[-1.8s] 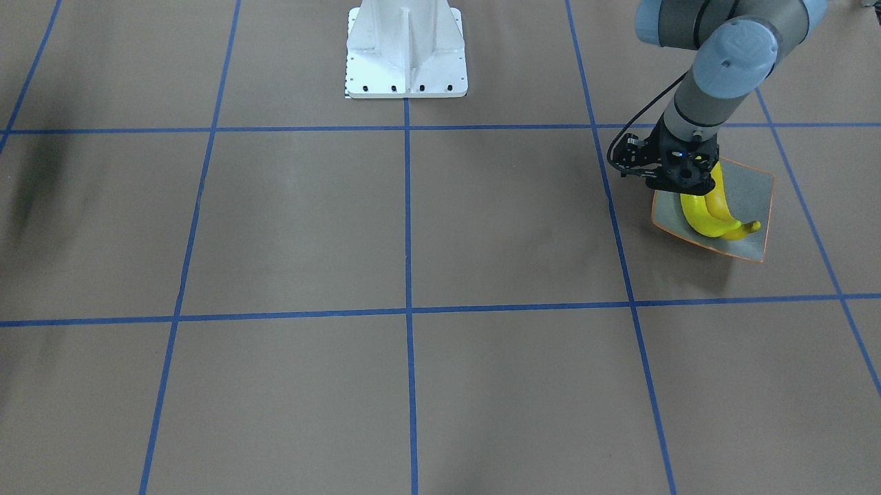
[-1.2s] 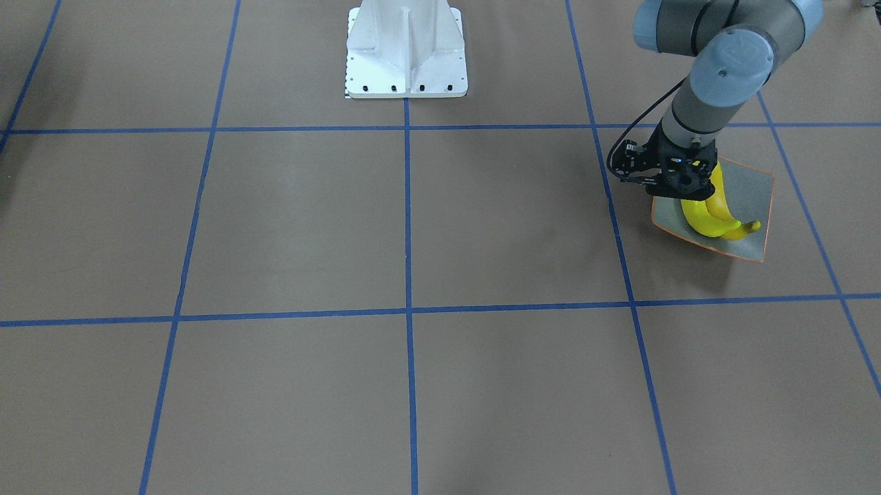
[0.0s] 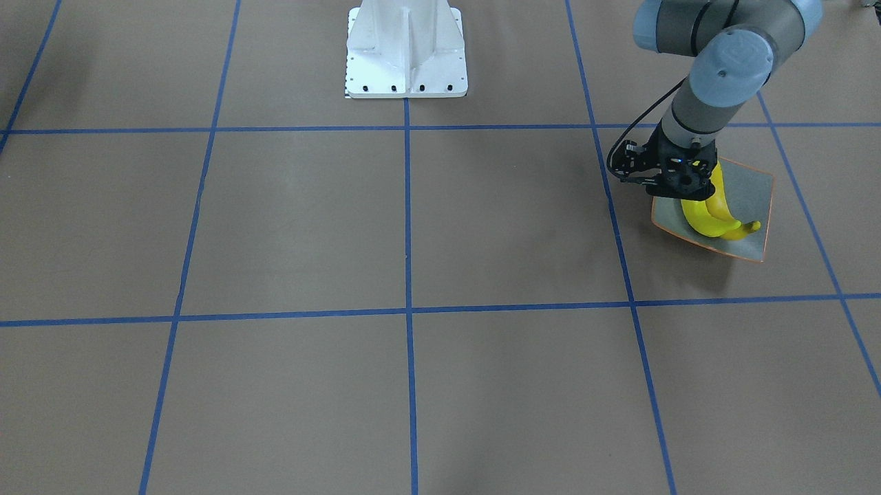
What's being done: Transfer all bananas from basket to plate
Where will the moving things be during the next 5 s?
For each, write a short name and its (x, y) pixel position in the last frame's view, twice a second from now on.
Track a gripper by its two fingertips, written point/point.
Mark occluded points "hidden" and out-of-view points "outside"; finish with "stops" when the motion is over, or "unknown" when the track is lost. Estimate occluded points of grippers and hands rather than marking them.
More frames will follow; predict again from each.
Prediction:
yellow banana: hidden hidden hidden hidden hidden hidden hidden (197, 279) (230, 260) (287, 226) (339, 194)
robot's left gripper: (674, 184)/(624, 178) (672, 181)/(622, 177) (671, 179)/(621, 174) (670, 177)/(620, 172) (669, 178)/(619, 173) (655, 181)/(605, 174) (617, 186)/(566, 177) (577, 204)/(531, 194) (526, 211)/(480, 200) (459, 212)/(414, 199) (413, 191)/(368, 177)
robot's right gripper: outside outside outside outside outside outside outside (158, 251)/(139, 255) (284, 227)/(265, 231) (333, 188)/(315, 192) (358, 158)/(340, 165)

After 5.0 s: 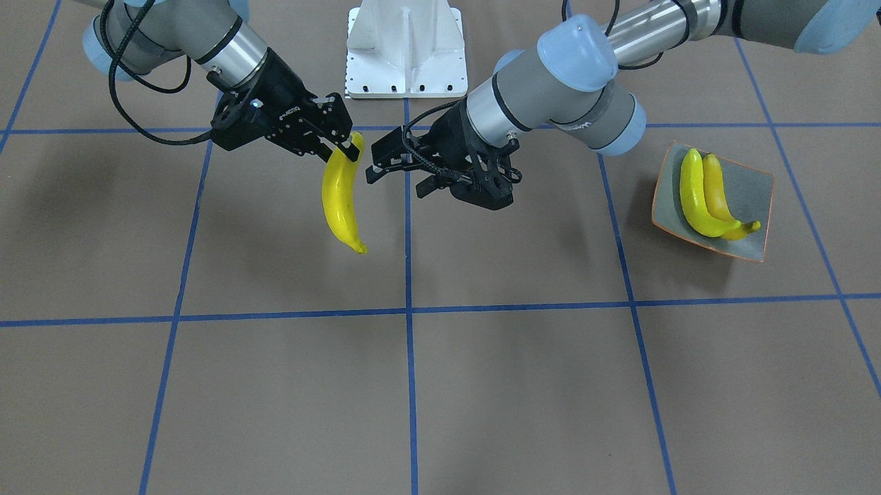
yellow banana: (339, 195) (347, 187) (354, 179) (357, 176) (360, 173) (413, 183) (501, 202) (591, 209) (681, 212) (753, 213) (754, 207)
robot's left gripper: (416, 193)/(370, 179) (395, 179)/(350, 167) (384, 186)/(339, 174) (372, 183)/(331, 172) (358, 183)/(338, 178) (388, 194)/(369, 190) (498, 217)/(481, 213) (583, 230)/(566, 226) (690, 235)/(669, 231) (768, 211)/(742, 211) (773, 200)/(749, 200)
robot's right gripper: (357, 159)/(339, 166) (362, 151)/(345, 159) (368, 137)/(351, 146) (371, 132)/(354, 141) (370, 130)/(352, 140) (336, 113)/(296, 133) (306, 144)/(266, 159) (299, 176)/(260, 186) (288, 193)/(249, 201) (285, 199)/(247, 206) (287, 200)/(249, 207)

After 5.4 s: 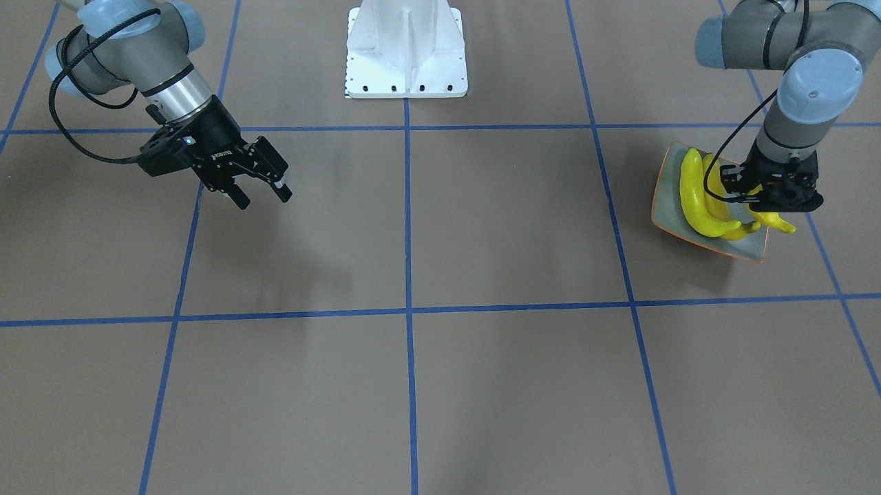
yellow banana: (754, 202) (745, 195) (736, 188) stops
robot's left gripper: (765, 198)/(741, 198) (762, 200)/(739, 200) (762, 201)/(735, 201) (771, 202)/(717, 202) (743, 207)/(688, 202) (706, 202)/(652, 196) stops
robot's right gripper: (288, 201)/(250, 208) (288, 202)/(250, 208) (289, 201)/(251, 208) (290, 199)/(252, 207) (275, 195)/(237, 202) (188, 210)/(147, 213) (12, 215)/outside outside outside outside outside

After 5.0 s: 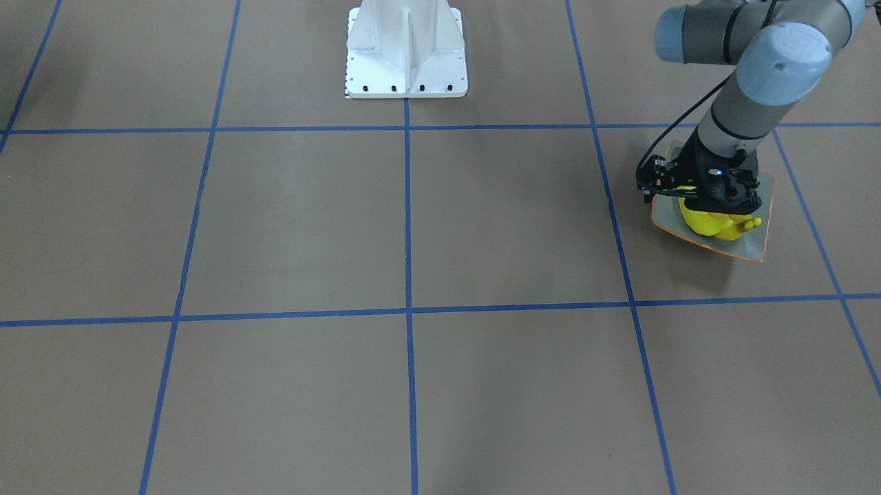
yellow banana: hidden hidden hidden hidden hidden hidden hidden hidden hidden (65, 318) (205, 300)
robot's left gripper: (701, 204)/(647, 199) (700, 204)/(647, 199) (700, 204)/(647, 199) (702, 204)/(648, 199) (703, 204)/(650, 199) (702, 204)/(649, 199) (701, 204)/(648, 199) (689, 206)/(635, 201) (655, 222)/(601, 217) (599, 249)/(552, 239) (529, 244)/(483, 226)
robot's right gripper: outside outside outside outside outside outside outside outside outside (78, 305)/(59, 310) (223, 287)/(205, 292)

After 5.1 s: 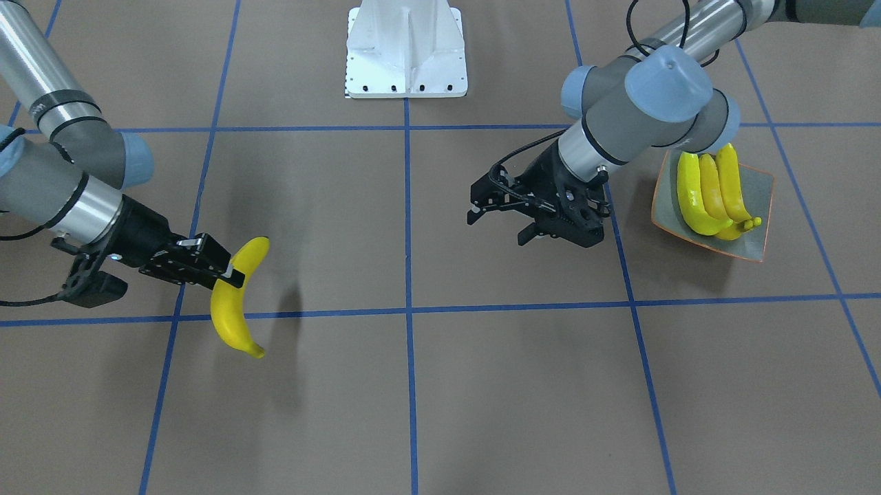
yellow banana: (230, 297) (278, 276) (311, 253) (339, 232) (349, 222) (354, 223) (359, 224) (422, 218) (514, 210) (605, 201) (634, 197)
robot's left gripper: (516, 240)/(470, 220) (445, 208)/(400, 177) (407, 191)/(364, 157) (393, 196)/(349, 163) (381, 198)/(337, 166) (370, 194)/(337, 170) (361, 191)/(343, 179) (432, 193)/(413, 185) (540, 179)/(520, 173) (618, 163)/(597, 160) (655, 150)/(635, 150)
robot's right gripper: (242, 283)/(225, 288) (289, 265)/(272, 270) (326, 242)/(309, 247) (351, 214)/(334, 221) (357, 206)/(340, 212) (358, 204)/(341, 210) (359, 196)/(327, 210) (318, 202)/(284, 216) (302, 218)/(269, 228) (296, 229)/(263, 237) (300, 226)/(267, 235)

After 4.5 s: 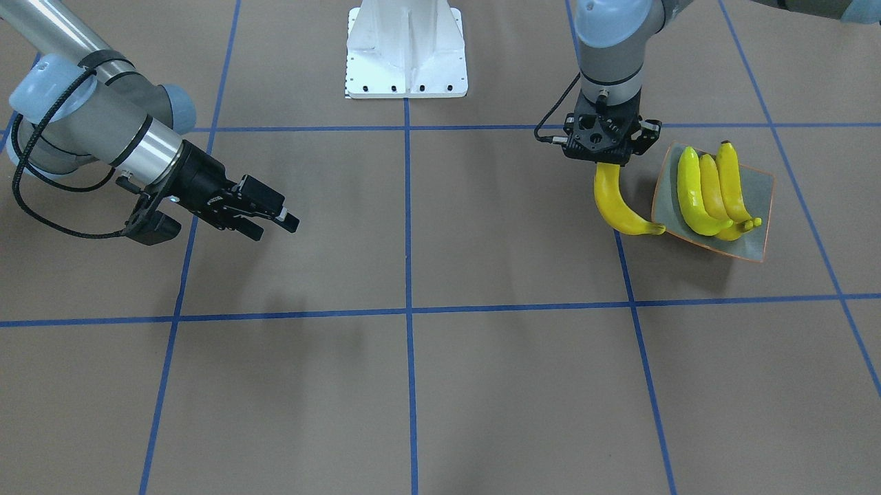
yellow banana: (613, 201) (636, 196) (659, 192) (682, 187) stops
robot's left gripper: (622, 162)/(601, 159) (657, 150)/(637, 149) (677, 152)/(658, 152) (694, 156)/(677, 156) (697, 157)/(680, 157) (701, 158)/(667, 157) (713, 149)/(662, 149) (732, 158)/(670, 153) (788, 187)/(724, 178) (845, 225)/(785, 216) (874, 232)/(813, 218)
robot's right gripper: (296, 229)/(264, 237) (300, 226)/(267, 235) (304, 224)/(271, 233) (310, 223)/(277, 232) (311, 223)/(278, 232) (311, 222)/(278, 232) (309, 221)/(276, 231) (243, 240)/(210, 249) (93, 248)/(52, 262) outside outside

